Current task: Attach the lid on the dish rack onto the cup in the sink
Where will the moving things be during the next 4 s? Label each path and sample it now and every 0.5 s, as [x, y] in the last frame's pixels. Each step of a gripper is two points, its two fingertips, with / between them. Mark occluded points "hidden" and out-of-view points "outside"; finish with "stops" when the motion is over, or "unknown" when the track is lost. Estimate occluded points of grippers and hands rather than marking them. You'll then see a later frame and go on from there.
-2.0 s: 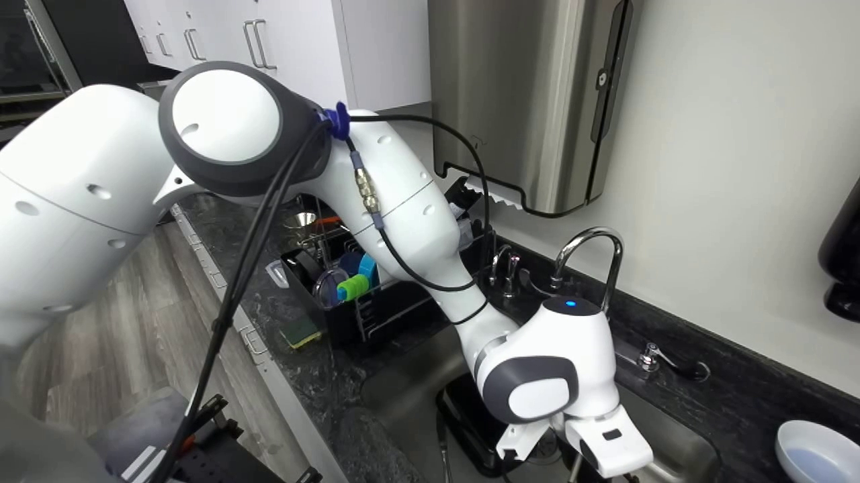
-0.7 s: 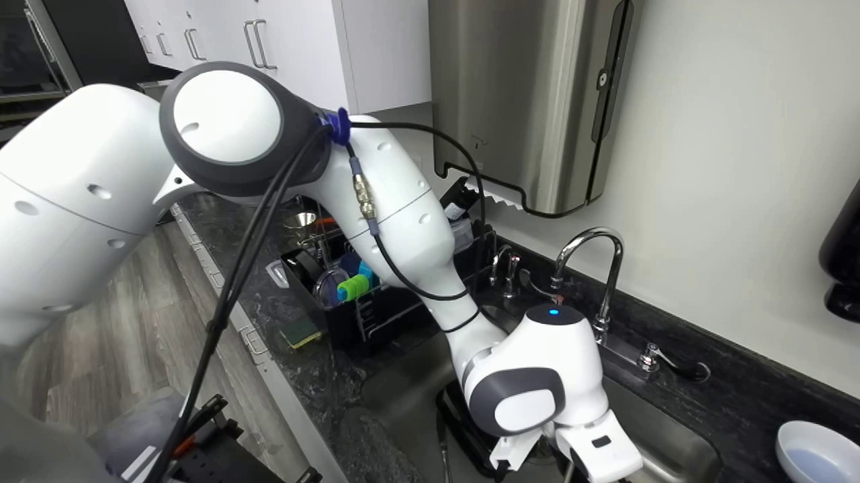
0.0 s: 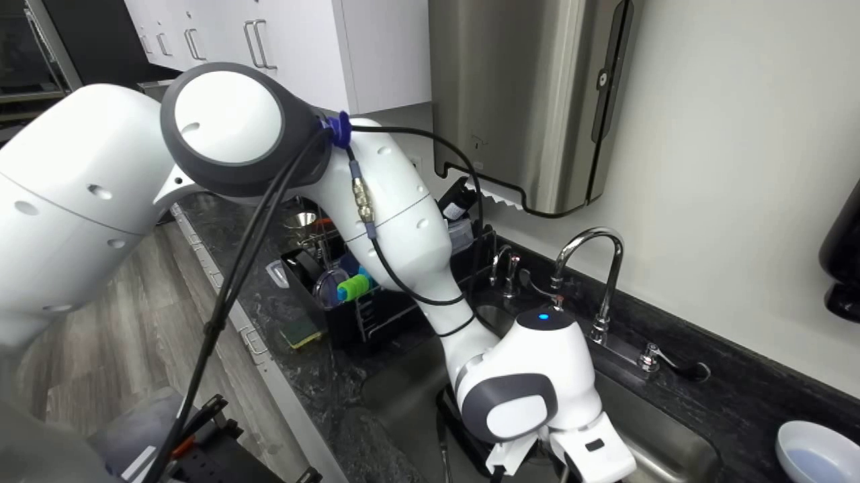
gripper: outside outside outside outside outside [564, 482]/[564, 481] [550, 473]/[550, 473] [543, 475]/[542, 474] [539, 473]/[539, 473]

